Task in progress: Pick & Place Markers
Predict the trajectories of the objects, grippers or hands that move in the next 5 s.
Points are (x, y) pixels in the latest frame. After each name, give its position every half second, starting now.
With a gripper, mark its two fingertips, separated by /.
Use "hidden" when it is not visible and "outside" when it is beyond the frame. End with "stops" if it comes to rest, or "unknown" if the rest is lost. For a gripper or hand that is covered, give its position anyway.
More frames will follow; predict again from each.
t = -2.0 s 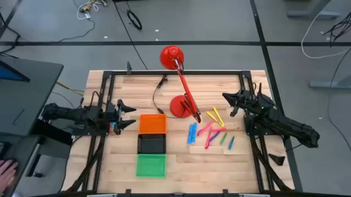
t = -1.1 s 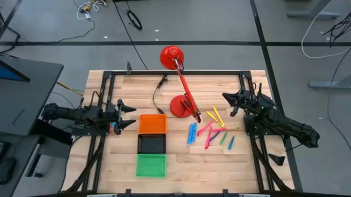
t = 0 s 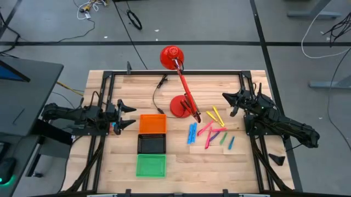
robot's left gripper: (137, 110)/(136, 121) (137, 110)/(136, 121) (137, 110)/(136, 121) (137, 110)/(136, 121) (137, 110)/(136, 120) (136, 109)/(135, 120) (130, 100)/(131, 111) (128, 88)/(133, 98) (132, 82)/(141, 91) (134, 88)/(144, 93) (120, 93)/(130, 95)

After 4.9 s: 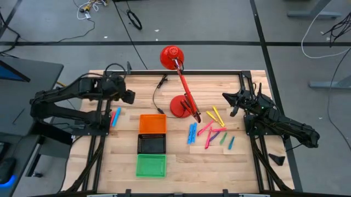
robot's left gripper: (124, 92)/(134, 95) (112, 96)/(122, 98) (107, 97)/(118, 99) (105, 95)/(116, 97) (103, 101)/(115, 102) (105, 104)/(116, 106) (109, 105)/(119, 108) (112, 109)/(122, 111) (114, 110)/(123, 114) (115, 113)/(124, 117) (117, 114)/(123, 117)

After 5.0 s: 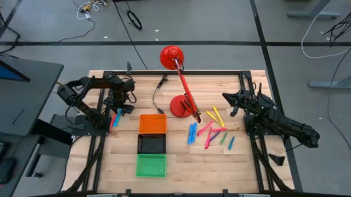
blue marker: (117, 118) (117, 118) (121, 113) (126, 109) (129, 106) (129, 110) (128, 120) (128, 129) (134, 141) (141, 155) (144, 161)
robot's left gripper: (117, 114)/(123, 117) (119, 115)/(121, 116) (122, 112)/(124, 113) (127, 106)/(129, 107) (131, 101)/(133, 102) (131, 109)/(132, 111) (131, 121)/(131, 123) (132, 129)/(132, 131) (138, 138)/(138, 140) (146, 156)/(146, 158) (148, 161)/(148, 164)

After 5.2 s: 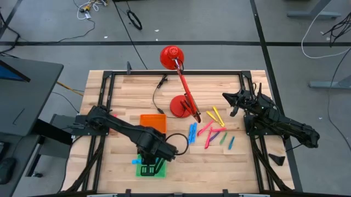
blue marker: (144, 161) (147, 163) (150, 164) (152, 165) (152, 168) stops
robot's left gripper: (148, 159)/(148, 162) (152, 162)/(152, 165) (154, 162)/(154, 165) (154, 163)/(154, 167) (154, 161)/(154, 169) (153, 158)/(152, 166) (153, 148)/(155, 156) (151, 142)/(155, 149) (152, 136)/(158, 142) (136, 125)/(141, 130) (133, 116)/(139, 122)

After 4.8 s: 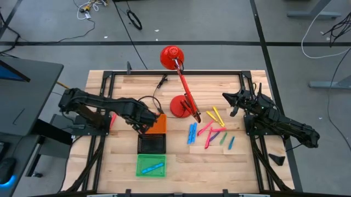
pink marker: (112, 123) (112, 123) (112, 123) (112, 123) (112, 123) (112, 123) (112, 123) (112, 123) (114, 122) (116, 120) (118, 118)
robot's left gripper: (131, 118)/(137, 123) (128, 116)/(134, 120) (120, 116)/(126, 119) (117, 115)/(122, 118) (114, 115)/(120, 117) (113, 113)/(119, 115) (111, 115)/(118, 117) (112, 116)/(117, 119) (114, 117)/(118, 119) (116, 117)/(118, 118) (123, 111)/(124, 111)

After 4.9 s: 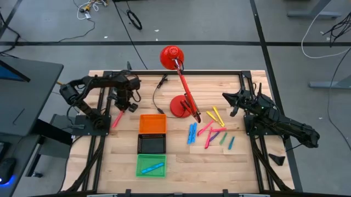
pink marker: (118, 119) (119, 115) (119, 113) (120, 116) (121, 126) (126, 140) (138, 152) (145, 159) (145, 159) (147, 161) (149, 161)
robot's left gripper: (122, 112)/(123, 112) (125, 108)/(126, 109) (125, 108)/(126, 109) (127, 113)/(128, 114) (130, 123)/(130, 125) (133, 137)/(134, 139) (148, 152)/(148, 154) (155, 157)/(155, 159) (154, 157)/(154, 159) (156, 159)/(156, 162) (158, 158)/(158, 161)

